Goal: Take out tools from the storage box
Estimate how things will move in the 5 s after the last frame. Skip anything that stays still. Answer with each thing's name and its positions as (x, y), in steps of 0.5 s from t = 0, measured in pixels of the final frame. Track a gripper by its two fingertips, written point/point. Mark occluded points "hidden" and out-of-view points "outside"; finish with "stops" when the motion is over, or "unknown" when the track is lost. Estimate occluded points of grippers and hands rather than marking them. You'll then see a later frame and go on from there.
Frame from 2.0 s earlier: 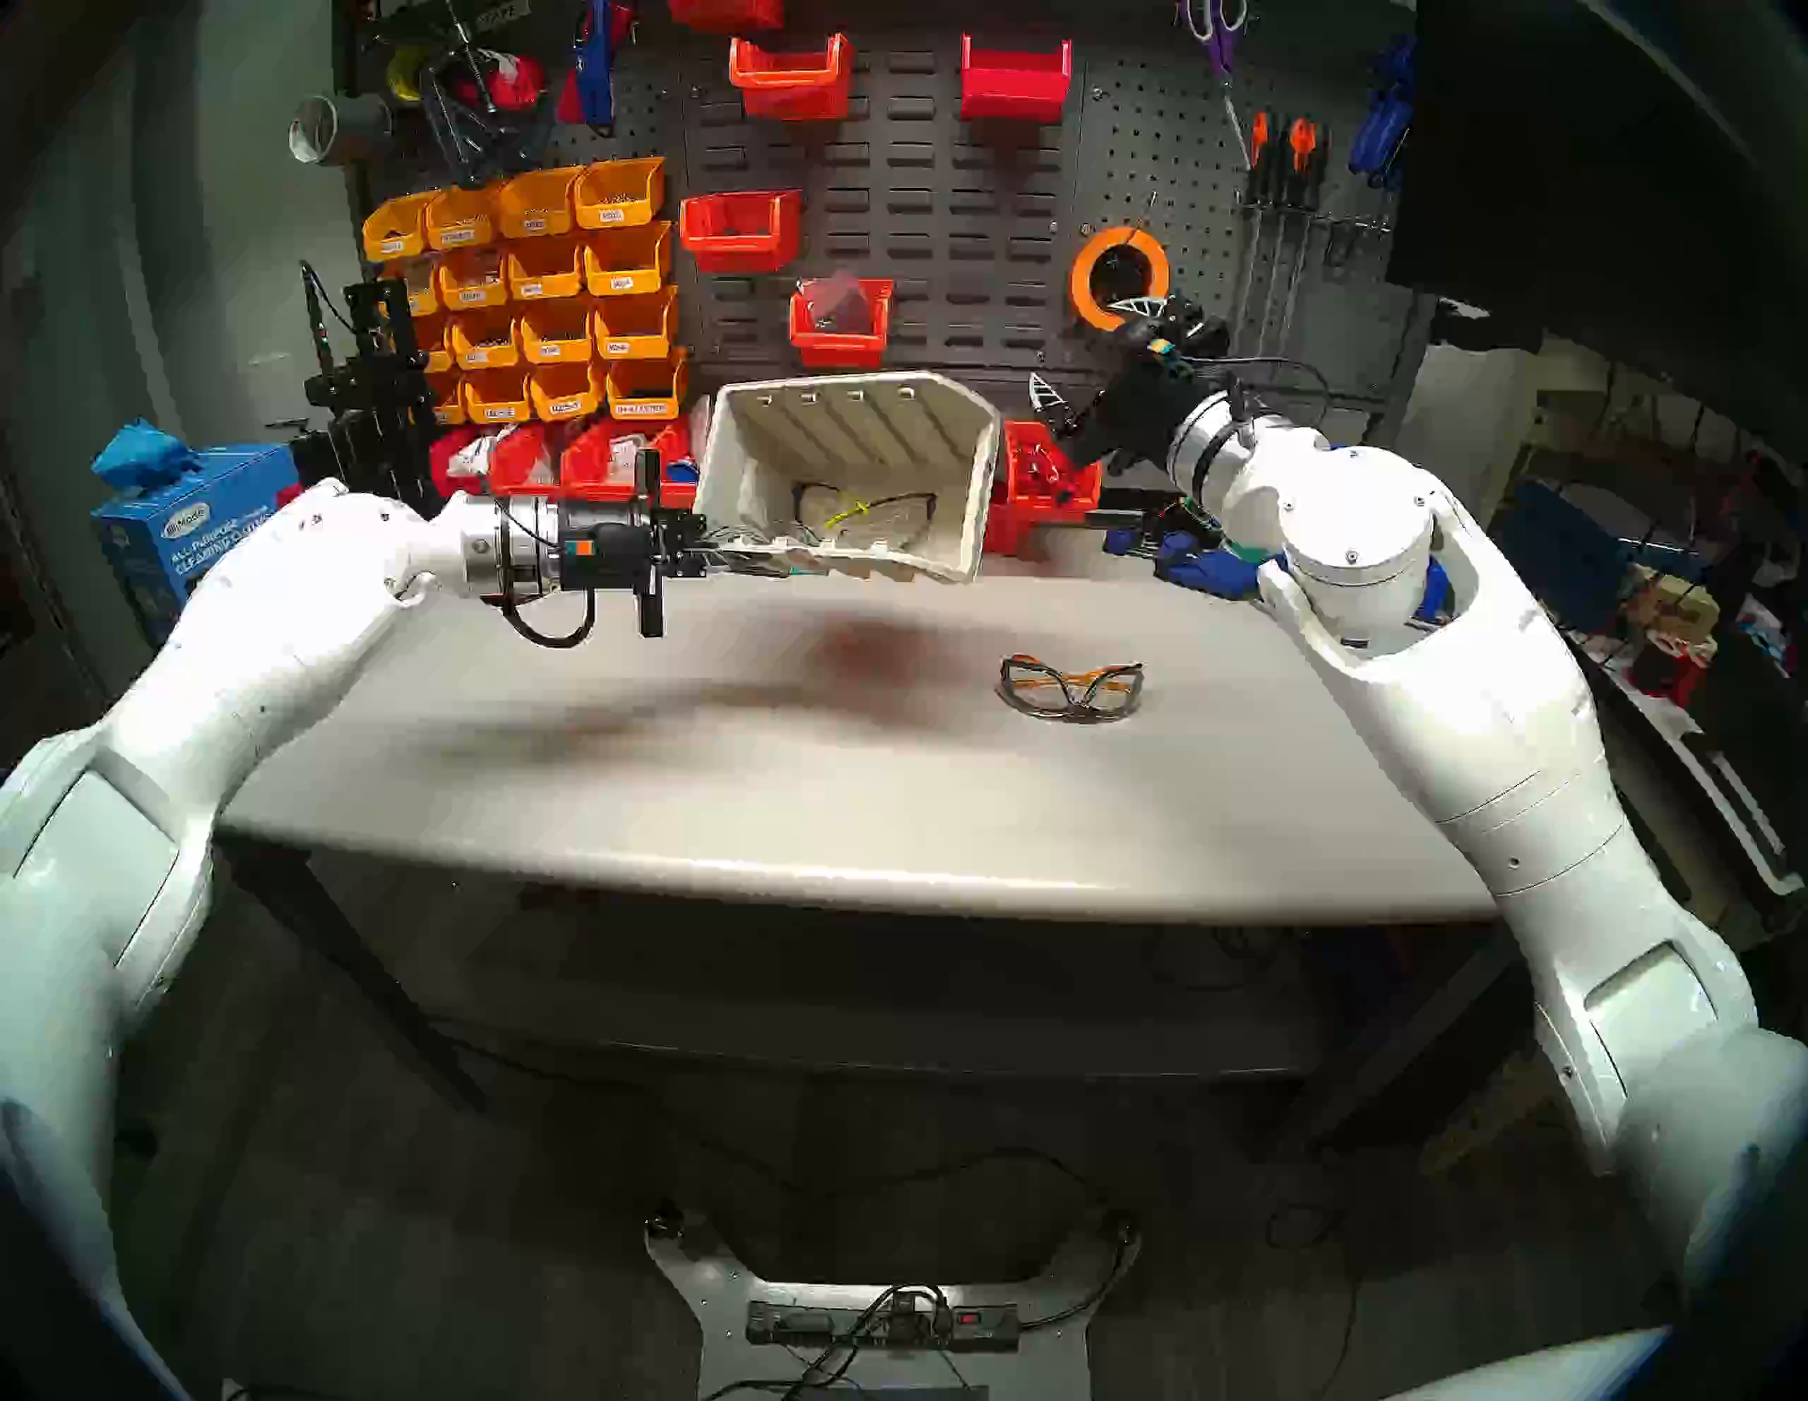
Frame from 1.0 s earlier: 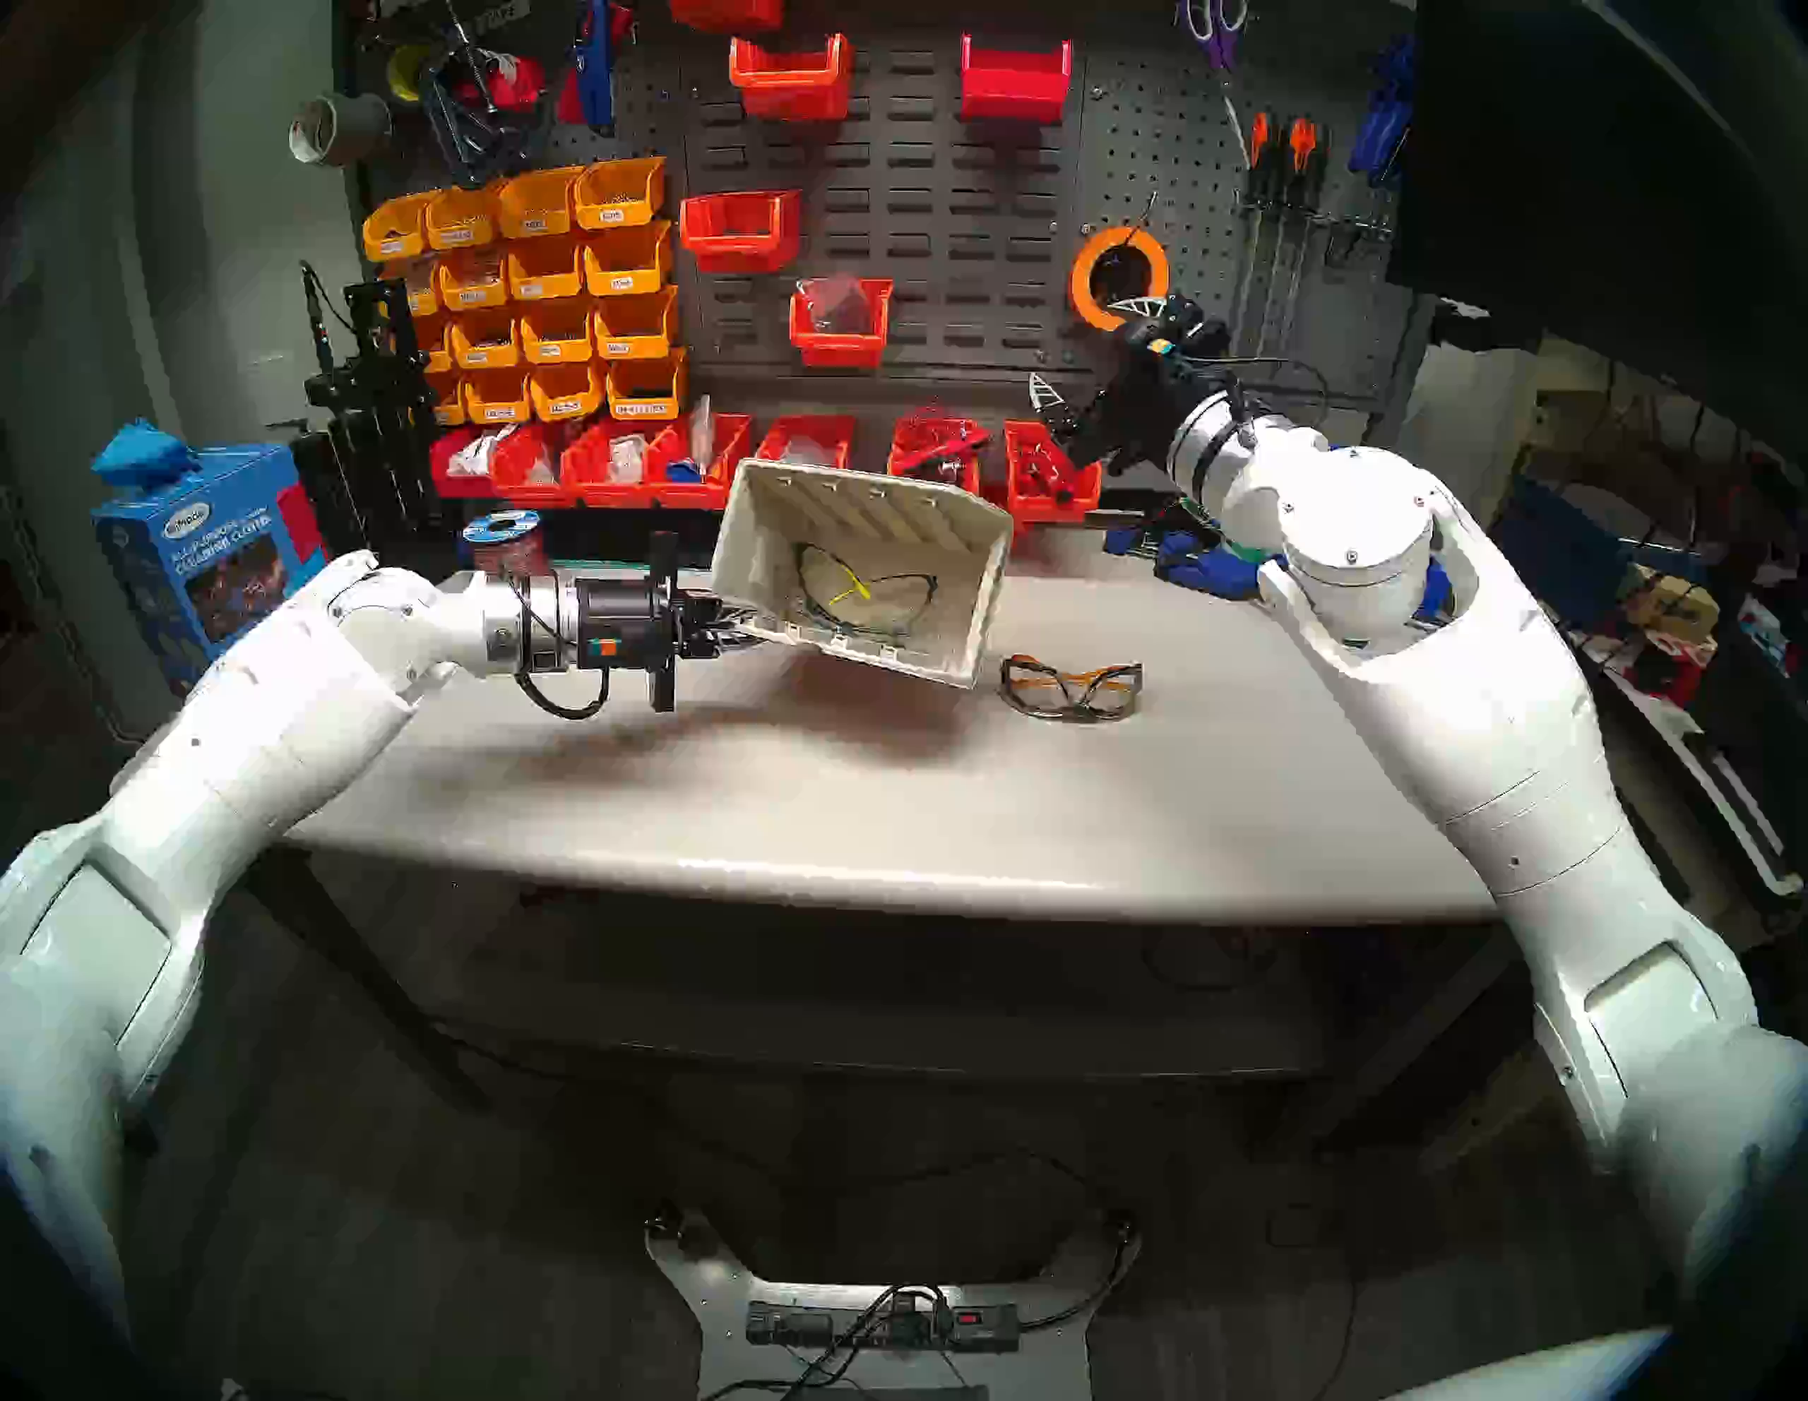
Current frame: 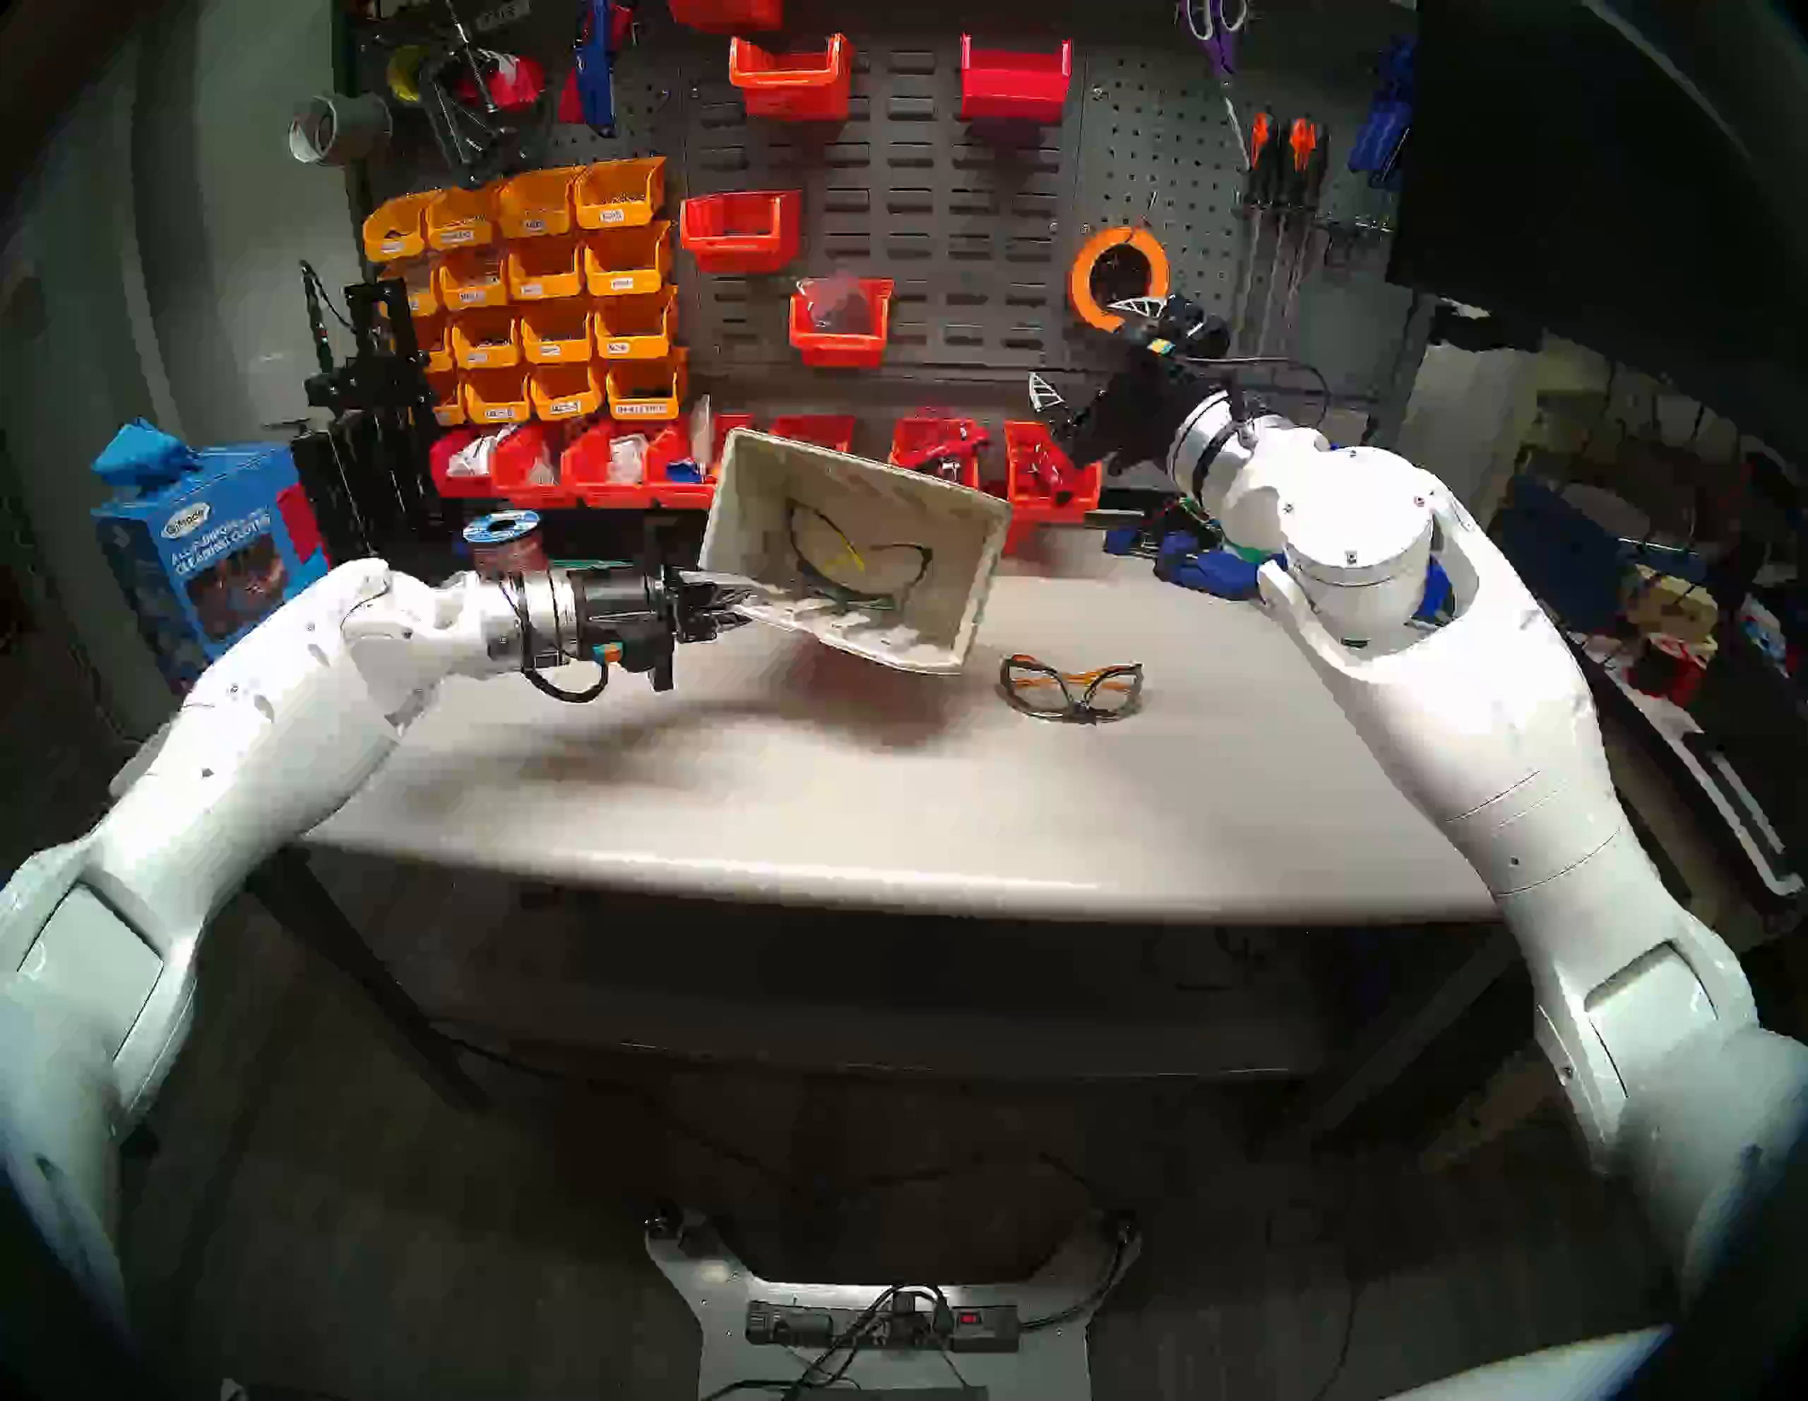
beige plastic storage bin: (853, 548) (856, 551) (859, 568) (860, 572) (861, 576) (862, 579) (864, 577) (865, 582) (867, 591) stops
robot's right gripper: (1134, 322)/(1056, 387) (1134, 322)/(1056, 387) (1134, 322)/(1056, 387) (1134, 322)/(1056, 387) (1134, 322)/(1056, 387) (1046, 279)/(968, 354) (996, 165)/(904, 249) (915, 231)/(827, 317) (834, 371)/(763, 483) (827, 499)/(777, 627) (836, 598)/(804, 730)

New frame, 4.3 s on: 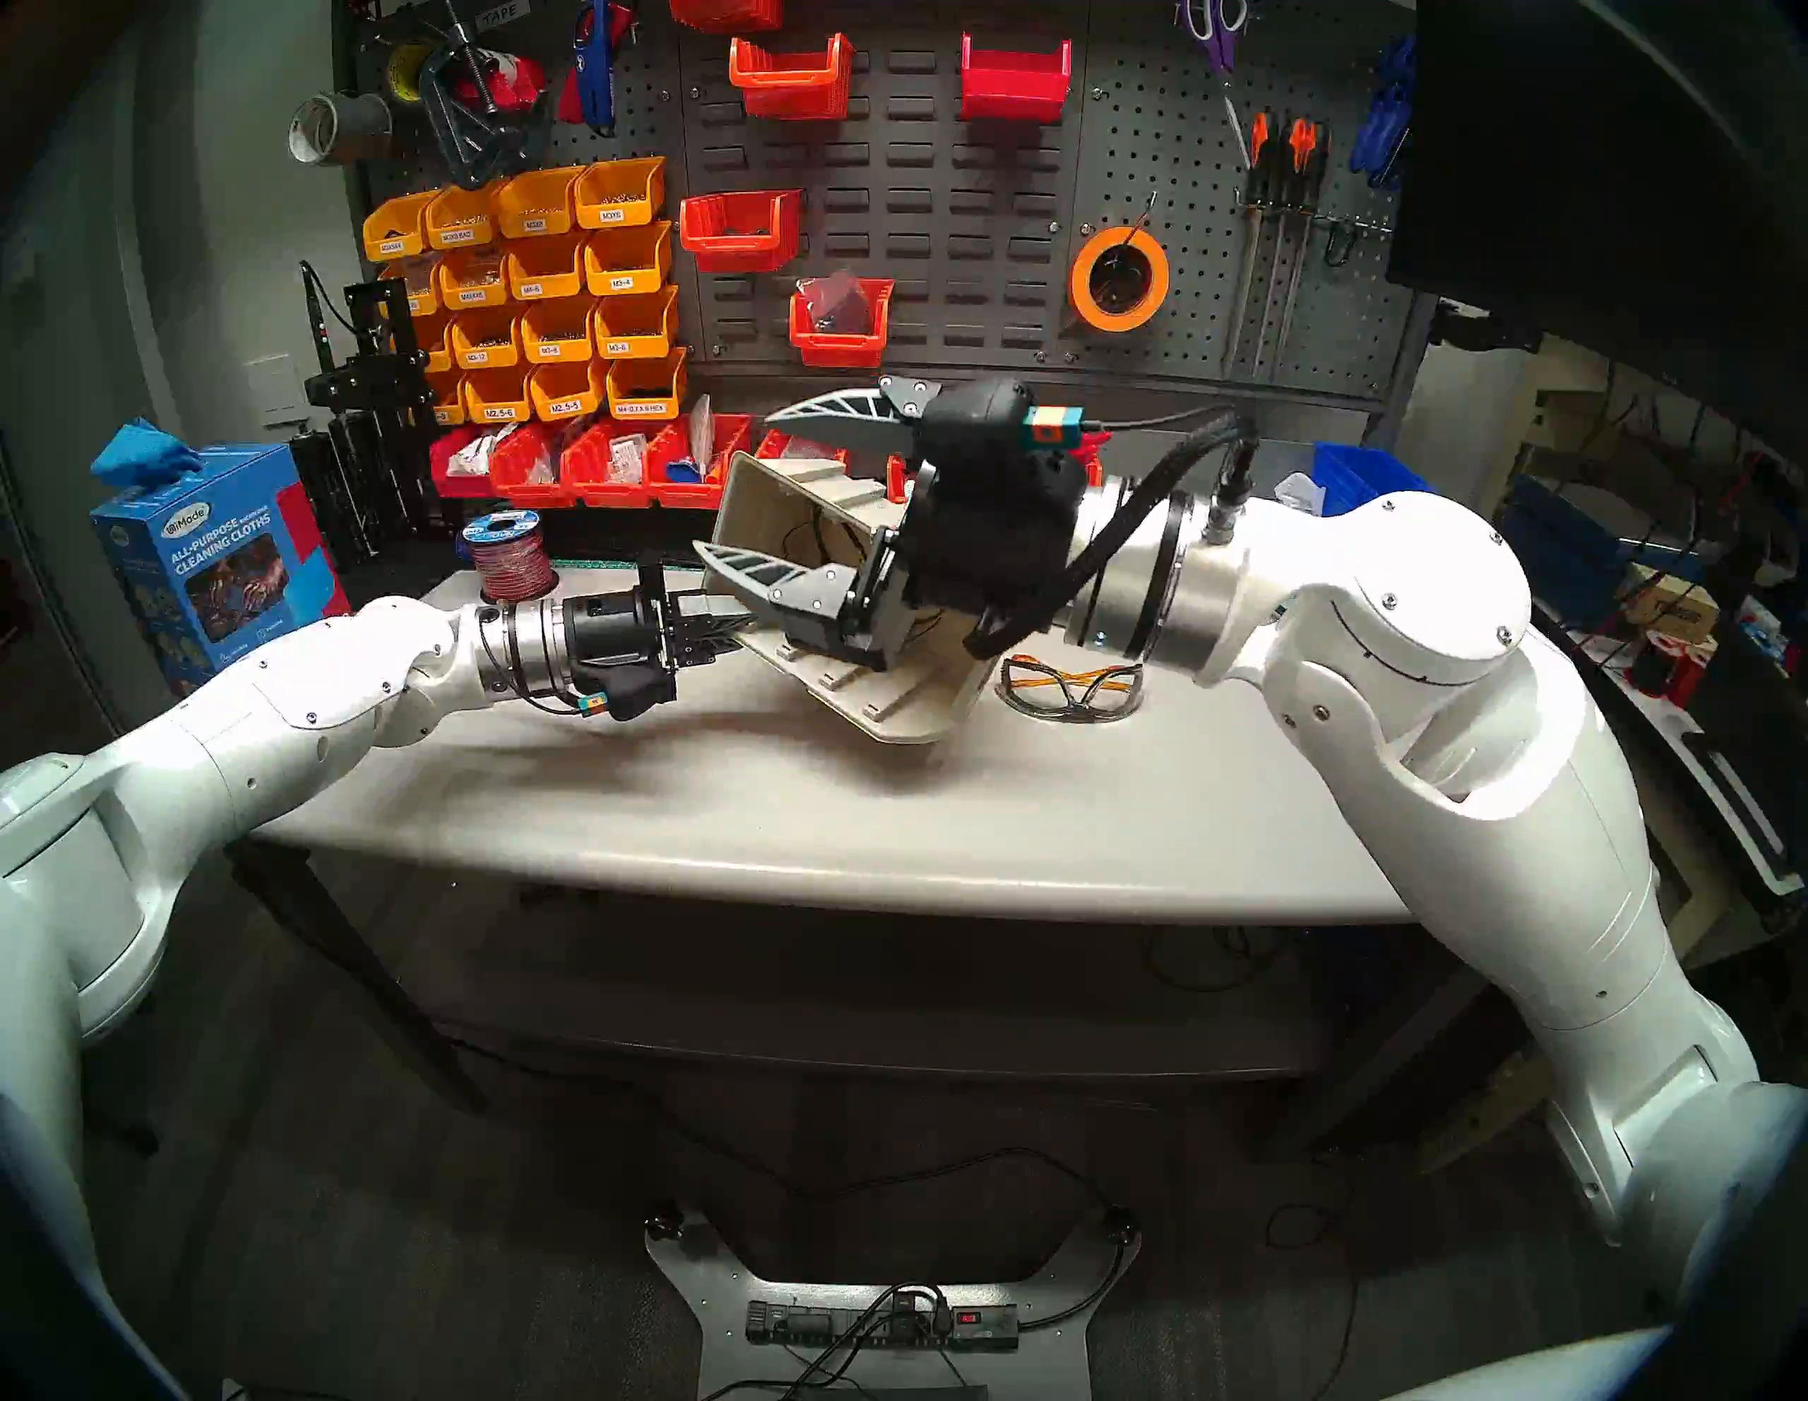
clear safety glasses with yellow tips: (873, 573) (874, 575) (875, 577) (876, 579) (876, 581) (876, 583) (876, 588) (879, 592) (880, 598) (890, 610) (888, 612)
robot's right gripper: (833, 437)/(772, 558) (824, 579)/(789, 713) (856, 593)/(819, 716) (861, 624)/(835, 742) (883, 581)/(851, 693) (880, 607)/(861, 691) (876, 674)/(876, 745) (894, 637)/(891, 695) (896, 690)/(900, 737) (924, 654)/(927, 706) (935, 659)/(937, 707)

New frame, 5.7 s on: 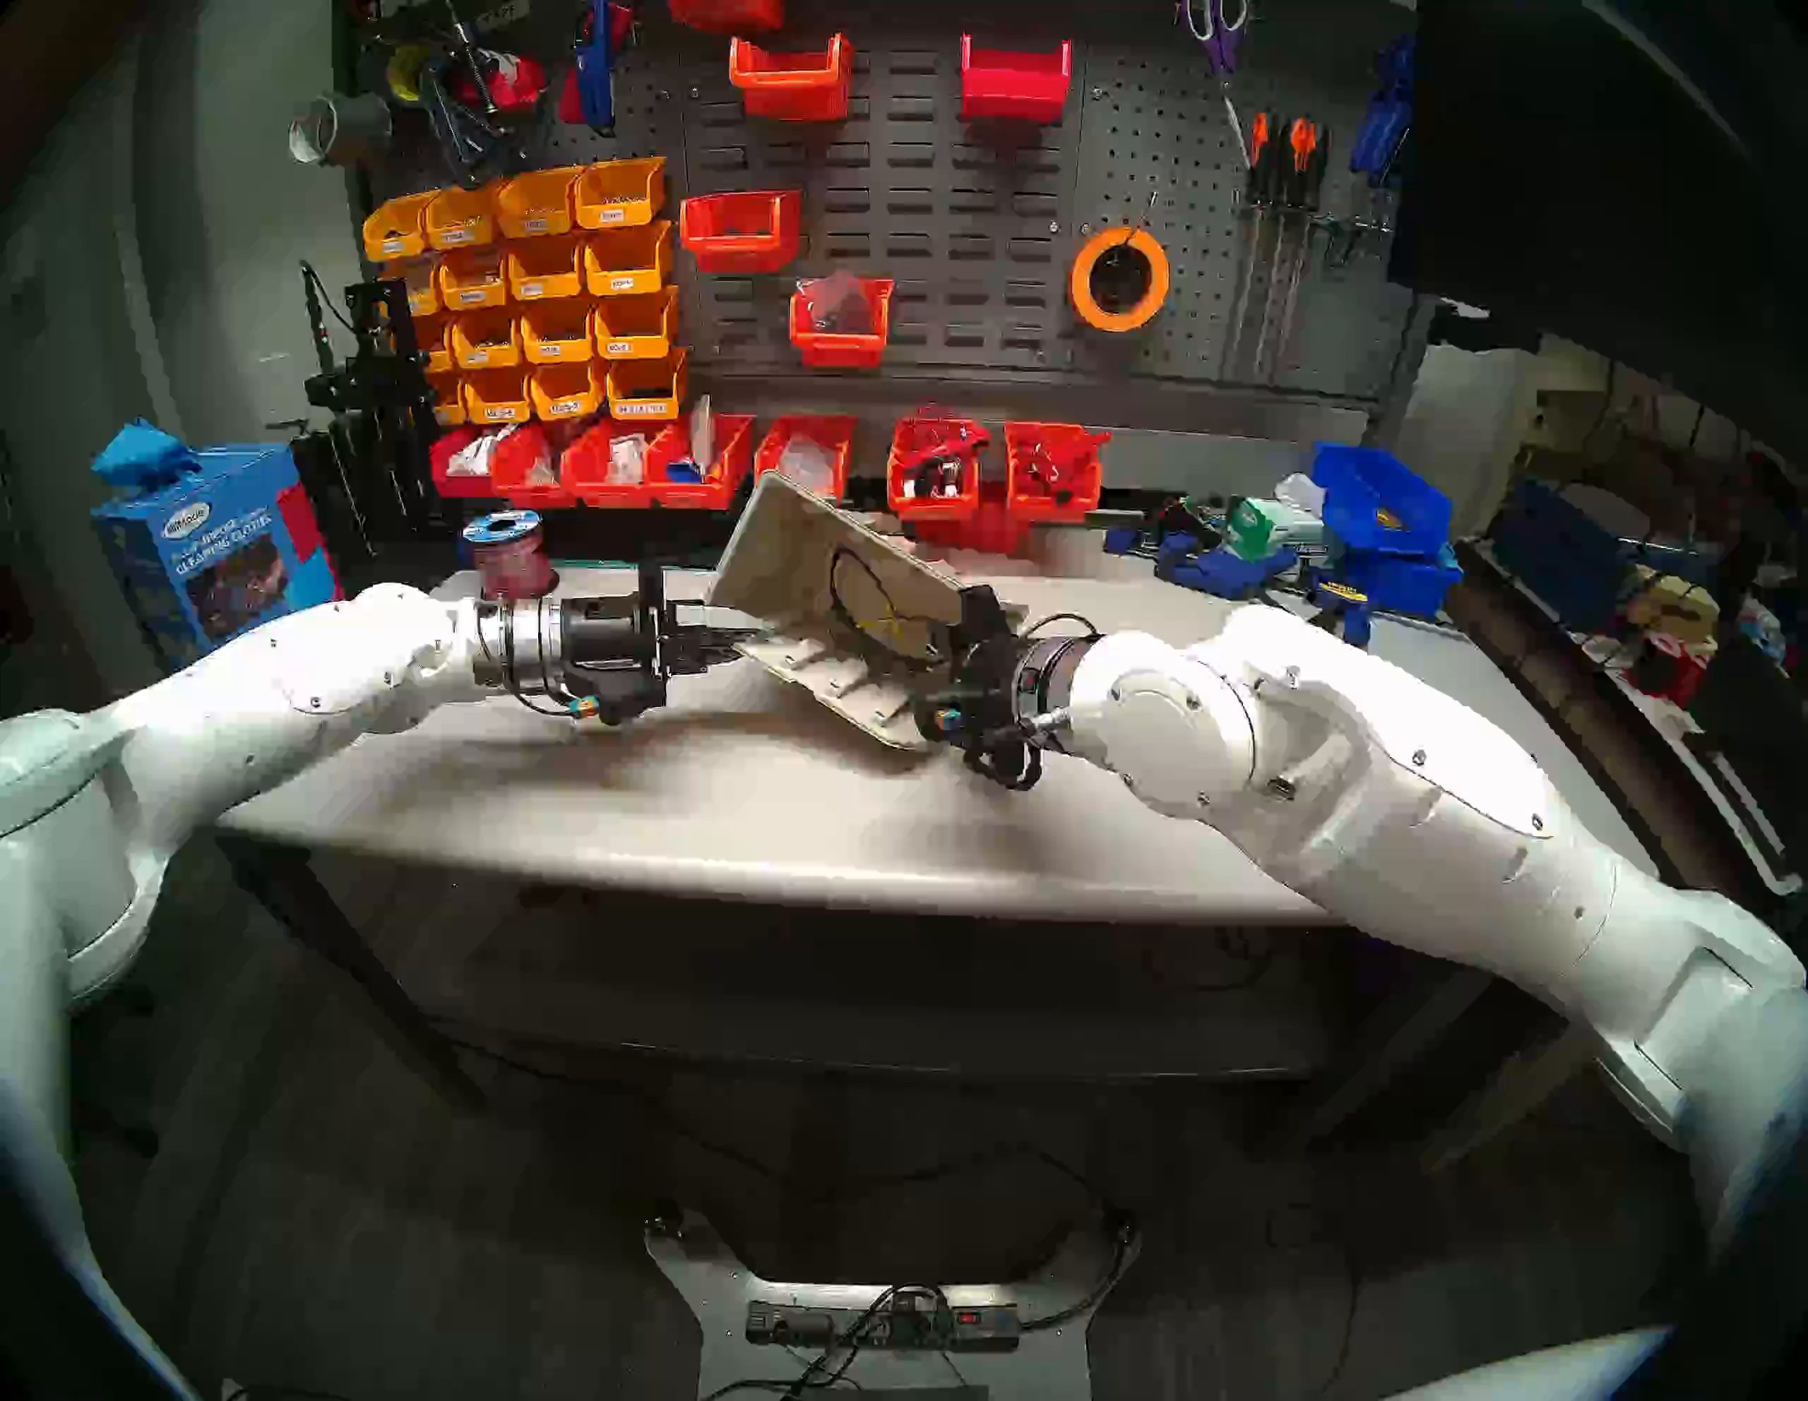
beige plastic storage bin: (864, 610) (860, 602) (864, 588) (867, 593) (862, 593) (856, 576) (839, 506) (842, 531) (862, 554) (878, 572) (876, 577)
clear safety glasses with yellow tips: (884, 610) (880, 604) (879, 590) (870, 588) (879, 585) (858, 570) (799, 494) (794, 517) (774, 381) (863, 318) (982, 366)
robot's left gripper: (721, 629)/(721, 633) (720, 627)/(720, 631) (729, 627)/(729, 631) (728, 628)/(728, 632) (723, 626)/(723, 630) (720, 623)/(720, 626) (718, 583)/(719, 586) (728, 608)/(728, 610) stops
robot's right gripper: (936, 651)/(946, 709) (941, 636)/(948, 692) (953, 618)/(956, 676) (928, 643)/(927, 666) (921, 642)/(920, 676) (908, 646)/(908, 649) (838, 549)/(838, 553) (824, 525)/(823, 529) (872, 445)/(870, 449) (959, 396)/(958, 399) (1058, 429)/(1056, 431)

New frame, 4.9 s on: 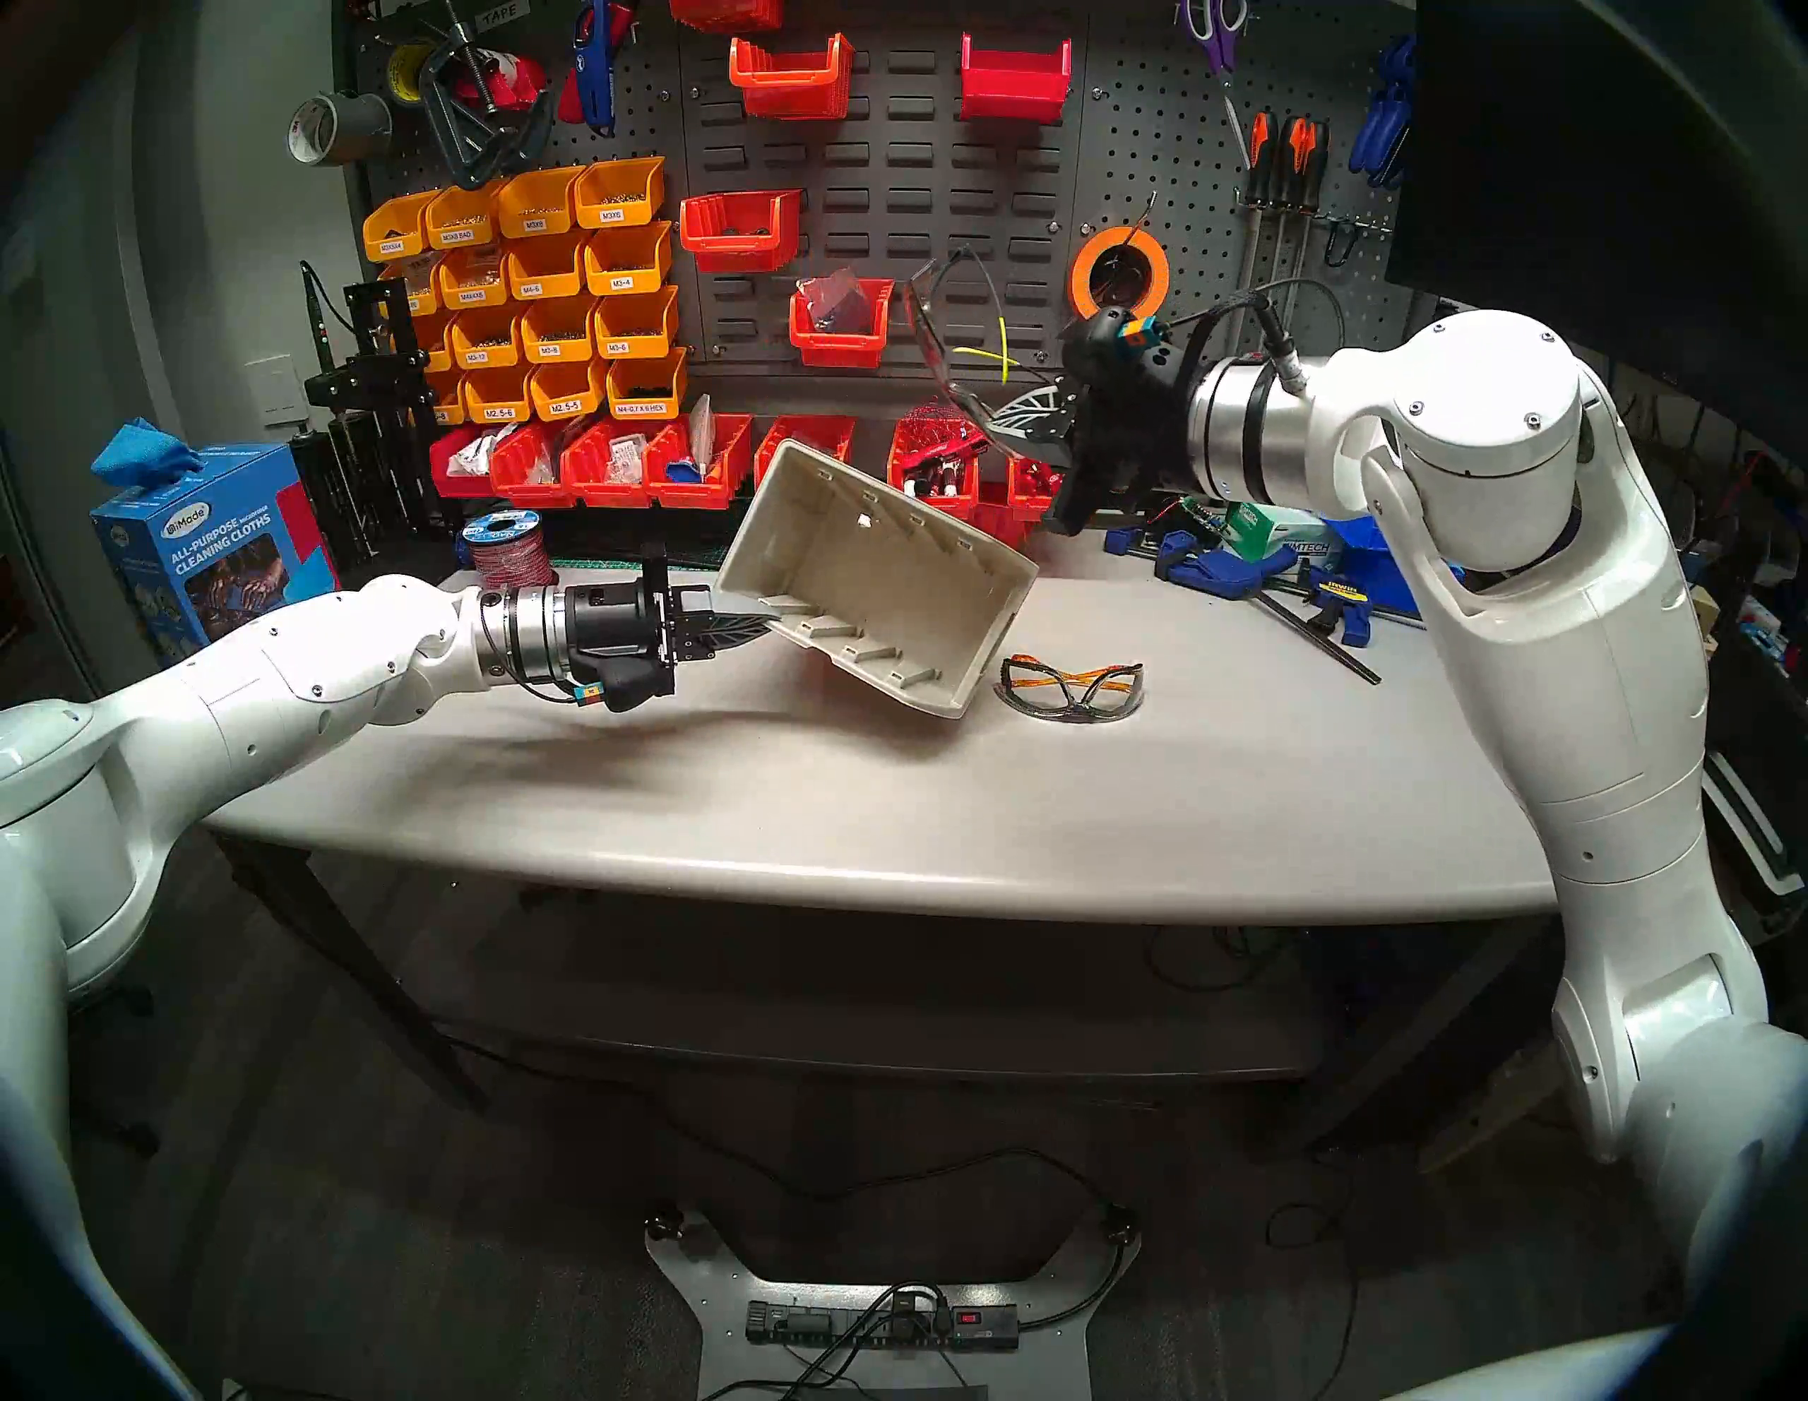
beige plastic storage bin: (876, 576) (876, 580) (876, 584) (877, 586) (880, 589) (880, 591) (879, 593) (879, 595) (879, 578) (862, 527) (789, 552)
clear safety glasses with yellow tips: (972, 347) (1022, 438) (1068, 530) (1087, 593) (1088, 624) (1096, 635) (1110, 638) stops
robot's left gripper: (728, 615)/(728, 617) (726, 618)/(726, 621) (726, 618)/(726, 621) (726, 619)/(726, 622) (726, 621)/(726, 623) (726, 621)/(726, 623) (727, 620)/(726, 623) (726, 621)/(726, 623) (726, 619)/(726, 622) (702, 532)/(702, 535) (633, 544)/(632, 546)
robot's right gripper: (1044, 422)/(1042, 425) (1081, 496)/(1080, 498) (1108, 592)/(1107, 594) (1135, 653)/(1134, 655) (1130, 681)/(1129, 683) (1127, 697)/(1126, 699) (1160, 668)/(1121, 741) (1168, 658)/(1128, 734) (1157, 666)/(1116, 743) (1150, 660)/(1108, 735) (1174, 660)/(1133, 733)

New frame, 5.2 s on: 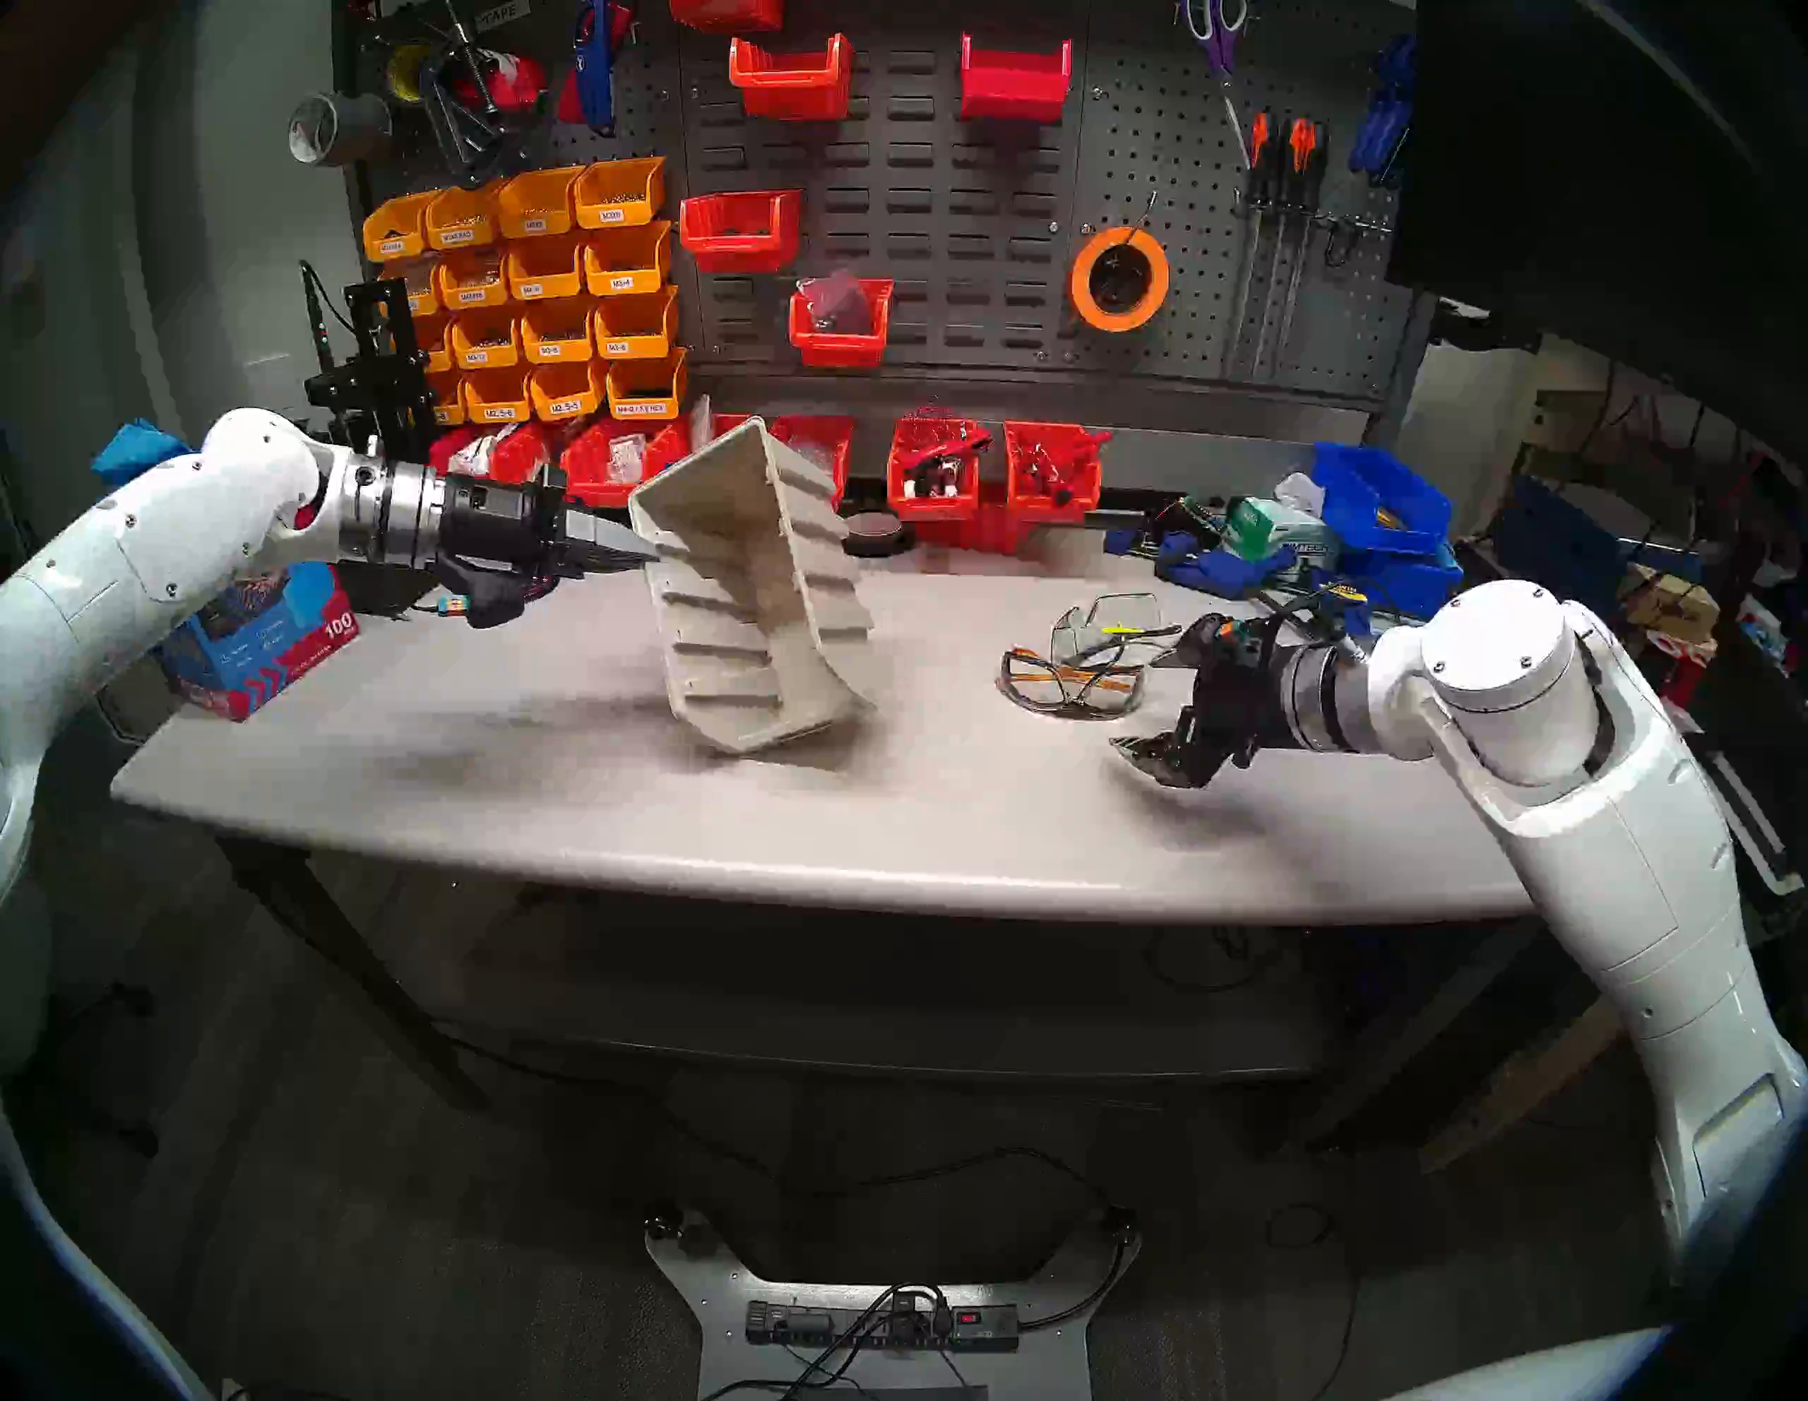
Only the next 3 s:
beige plastic storage bin: (751, 585) (644, 562) (611, 558) (605, 579) (612, 604) (630, 616) (630, 616)
robot's left gripper: (600, 538)/(598, 540) (504, 495)/(502, 497) (472, 520)/(471, 521) (465, 545)/(462, 546) (495, 539)/(493, 540) (552, 462)/(502, 493) (612, 353)/(589, 415)
robot's right gripper: (1176, 666)/(1137, 740) (1177, 681)/(1142, 758) (1178, 694)/(1146, 772) (1184, 699)/(1152, 778) (1189, 698)/(1157, 778) (1191, 688)/(1159, 768) (1203, 615)/(1164, 695)

